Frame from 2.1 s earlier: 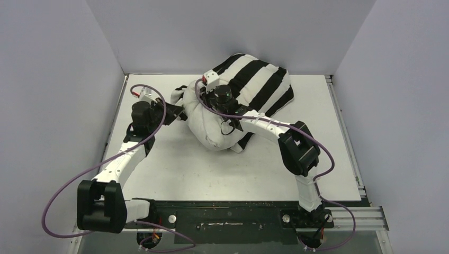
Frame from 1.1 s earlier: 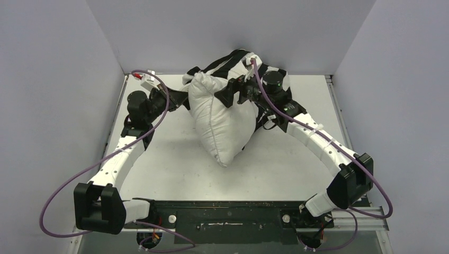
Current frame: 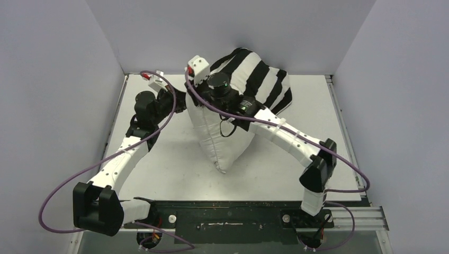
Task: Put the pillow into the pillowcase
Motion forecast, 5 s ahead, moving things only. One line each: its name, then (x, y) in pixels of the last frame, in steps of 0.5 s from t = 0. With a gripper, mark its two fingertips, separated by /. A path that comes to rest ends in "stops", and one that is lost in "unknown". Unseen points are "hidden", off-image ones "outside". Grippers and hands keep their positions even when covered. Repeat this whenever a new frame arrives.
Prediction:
white pillow: (237, 107) (236, 103) (233, 102) (232, 99) (234, 99) (242, 101) (250, 103) (258, 105) stops
black and white striped pillowcase: (251, 88) (249, 87) (246, 87) (245, 88) (246, 88) (256, 91) (266, 93) (276, 96) stops
robot's left gripper: (194, 94)/(195, 94) (185, 96)/(185, 96) (185, 99)/(186, 98) (180, 95)/(181, 95) (189, 105)/(190, 105) (190, 117)/(192, 116) (182, 114)/(184, 113) (188, 126)/(191, 123) (207, 126)/(210, 123) (203, 122)/(206, 119) (201, 121)/(203, 118)
robot's right gripper: (189, 90)/(195, 85) (203, 95)/(205, 94) (186, 96)/(187, 95) (178, 94)/(179, 92) (182, 94)/(183, 93) (190, 93)/(191, 92) (202, 93)/(211, 90) (203, 98)/(214, 93) (210, 93)/(223, 87) (209, 142)/(219, 120) (223, 152)/(224, 136)

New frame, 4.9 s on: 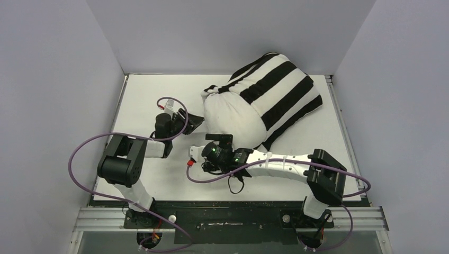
white pillow: (259, 104) (260, 100) (260, 99) (261, 99) (261, 98) (262, 98) (264, 97) (265, 97) (264, 96) (265, 96) (274, 95)
black and white striped pillowcase: (276, 96) (276, 95) (277, 95) (278, 95) (278, 95) (280, 94) (281, 94) (282, 94) (282, 94) (281, 94) (287, 94)
robot's left gripper: (201, 121)/(204, 118) (206, 135)/(208, 133) (220, 142)/(221, 139) (226, 134)/(228, 131) (228, 133)/(229, 129) (233, 132)/(233, 129) (236, 127)/(237, 124) (240, 128)/(241, 124) (237, 128)/(238, 127) (222, 130)/(222, 129) (209, 109)/(209, 109)
robot's right gripper: (222, 156)/(224, 135) (224, 129)/(224, 127) (225, 119)/(226, 117) (227, 115)/(228, 114) (227, 116)/(228, 114) (229, 115)/(230, 114) (230, 113)/(231, 112) (229, 115)/(231, 113) (231, 120)/(233, 118) (222, 117)/(225, 114) (230, 120)/(232, 118)

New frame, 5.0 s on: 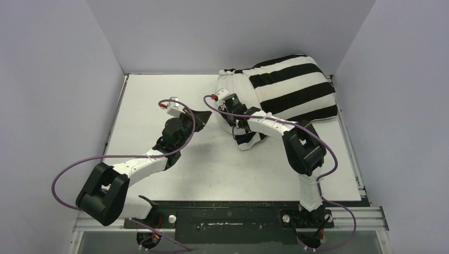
white pillow: (275, 95) (279, 94) (281, 94) (282, 94) (284, 94) (283, 95) (281, 97) (280, 97) (282, 97) (285, 95) (288, 93)
black and white striped pillowcase: (288, 94) (295, 94) (297, 94) (298, 94) (300, 94) (299, 95) (293, 97) (291, 97) (292, 97) (297, 96) (302, 95)
robot's left gripper: (210, 112)/(210, 111) (218, 139)/(220, 138) (236, 133)/(240, 129) (245, 128)/(247, 124) (252, 126)/(255, 121) (248, 126)/(249, 125) (241, 124)/(242, 124) (234, 126)/(234, 125) (232, 124)/(233, 124) (239, 110)/(240, 109) (236, 134)/(238, 132)
robot's right gripper: (231, 119)/(232, 118) (238, 109)/(240, 108) (243, 107)/(244, 106) (244, 107)/(246, 106) (244, 110)/(246, 109) (242, 120)/(250, 115) (238, 121)/(250, 113) (240, 116)/(249, 111) (241, 116)/(250, 111) (243, 113)/(246, 112) (246, 113)/(248, 112)

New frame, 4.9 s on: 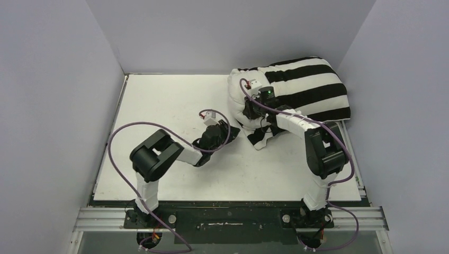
white pillow: (288, 93) (289, 93) (289, 93) (291, 93) (295, 92) (293, 94) (283, 99) (280, 101) (280, 101) stops
black and white striped pillowcase: (302, 95) (303, 95) (303, 95) (305, 94) (309, 94) (307, 96) (299, 100) (295, 101) (293, 102) (291, 103) (289, 104)
robot's left gripper: (236, 130)/(239, 128) (241, 129)/(244, 125) (244, 126)/(247, 122) (245, 122)/(248, 118) (253, 117)/(255, 113) (249, 124)/(250, 123) (238, 126)/(239, 125) (235, 128)/(236, 128) (230, 132)/(231, 132) (226, 132)/(227, 131) (226, 133)/(227, 133)
robot's right gripper: (245, 113)/(247, 112) (245, 113)/(247, 112) (245, 113)/(248, 112) (245, 112)/(247, 111) (248, 109)/(250, 109) (249, 116)/(257, 114) (253, 120)/(268, 114) (231, 128)/(243, 120) (242, 129)/(245, 128) (242, 126)/(245, 124) (239, 129)/(243, 127)

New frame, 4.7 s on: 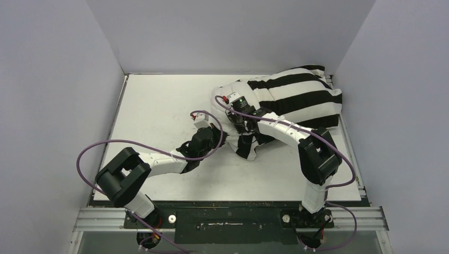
black and white striped pillowcase: (289, 103) (288, 104) (289, 105) (290, 105) (292, 104) (295, 101) (297, 100) (297, 100) (297, 100) (298, 100) (293, 100)
robot's left gripper: (225, 133)/(226, 133) (225, 134)/(226, 134) (224, 134)/(225, 133) (228, 129)/(229, 129) (228, 129)/(229, 128) (222, 100)/(222, 100) (213, 118)/(220, 118) (227, 108)/(240, 125) (242, 102)/(249, 117) (246, 102)/(251, 110) (245, 103)/(248, 106)
robot's right gripper: (240, 128)/(244, 126) (236, 132)/(239, 129) (231, 132)/(238, 128) (239, 108)/(245, 106) (225, 117)/(230, 115) (241, 136)/(245, 135) (241, 127)/(246, 125) (254, 125)/(274, 124) (269, 95)/(287, 94) (262, 94)/(274, 90) (254, 91)/(255, 90)

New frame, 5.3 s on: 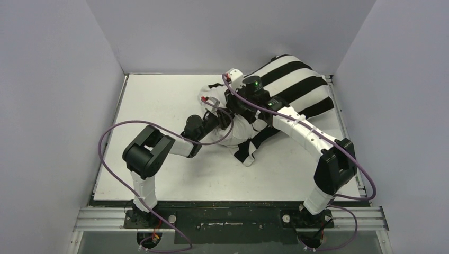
white pillow: (269, 102) (255, 102) (207, 120) (173, 138) (162, 146) (160, 146) (158, 142) (156, 134) (155, 134) (158, 133) (162, 130)
black and white striped pillowcase: (281, 99) (266, 98) (207, 109) (161, 129) (144, 140) (145, 140) (142, 137) (137, 133) (137, 132) (142, 131) (146, 128)
robot's left gripper: (234, 109)/(237, 112) (227, 103)/(229, 104) (223, 124)/(227, 125) (227, 126)/(235, 128) (233, 120)/(249, 131) (221, 144)/(233, 161) (212, 127)/(213, 128) (207, 116)/(208, 117) (206, 115)/(207, 116) (201, 113)/(203, 114) (205, 114)/(206, 114)
robot's right gripper: (225, 106)/(227, 105) (212, 99)/(213, 98) (189, 113)/(190, 113) (215, 99)/(218, 99) (254, 99)/(264, 101) (255, 124)/(265, 128) (246, 131)/(252, 134) (218, 129)/(223, 130) (207, 125)/(213, 126) (215, 118)/(216, 118) (217, 111)/(218, 111)

